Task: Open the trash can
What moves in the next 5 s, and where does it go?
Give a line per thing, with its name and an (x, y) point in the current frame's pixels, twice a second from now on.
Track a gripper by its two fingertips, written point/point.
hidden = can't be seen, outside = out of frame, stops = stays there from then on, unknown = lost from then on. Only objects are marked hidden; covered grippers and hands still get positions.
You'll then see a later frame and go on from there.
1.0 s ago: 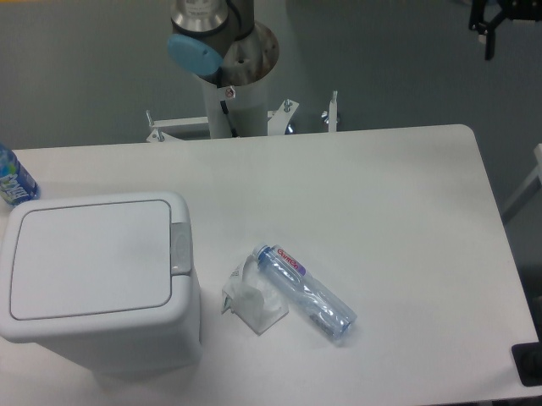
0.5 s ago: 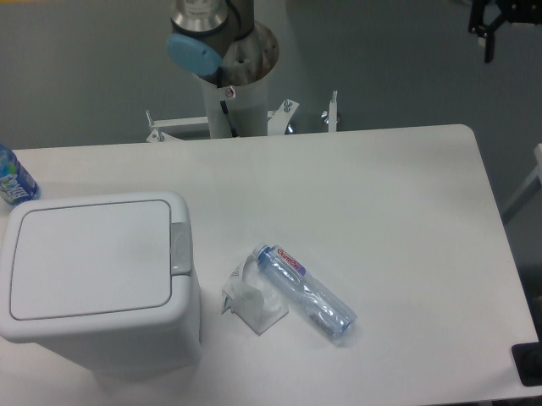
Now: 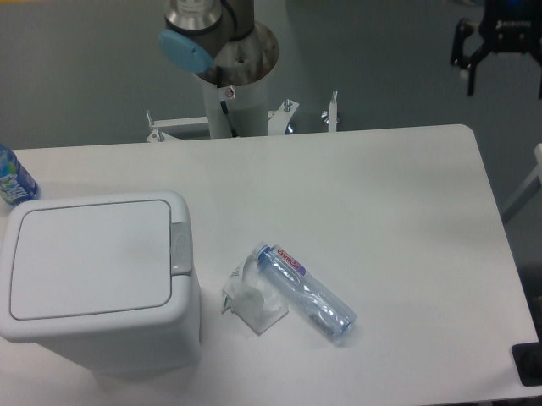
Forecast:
gripper: outside/(474, 93) (488, 138)/(422, 141) (392, 191)/(330, 192) (323, 241)/(263, 242) (292, 250)/(232, 248) (265, 248)/(204, 244) (251, 252)/(189, 247) (248, 256)/(186, 251) (247, 256)/(186, 252) (246, 258)/(186, 254) (243, 259)/(182, 254)

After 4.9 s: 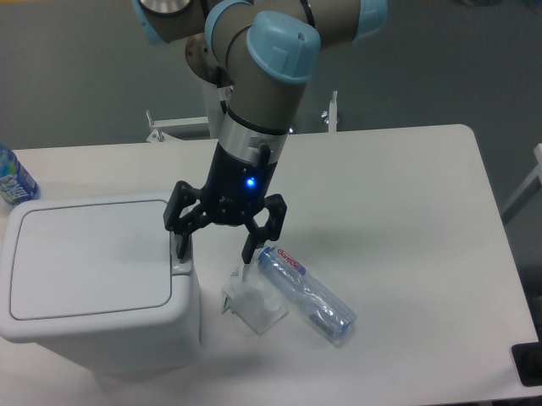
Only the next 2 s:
white trash can lid: (92, 259) (89, 254) (12, 239) (12, 244) (12, 244)
gripper: (243, 259)/(182, 254) (243, 260)/(182, 255) (244, 260)/(182, 255) (337, 236)/(259, 235) (502, 174)/(421, 193)

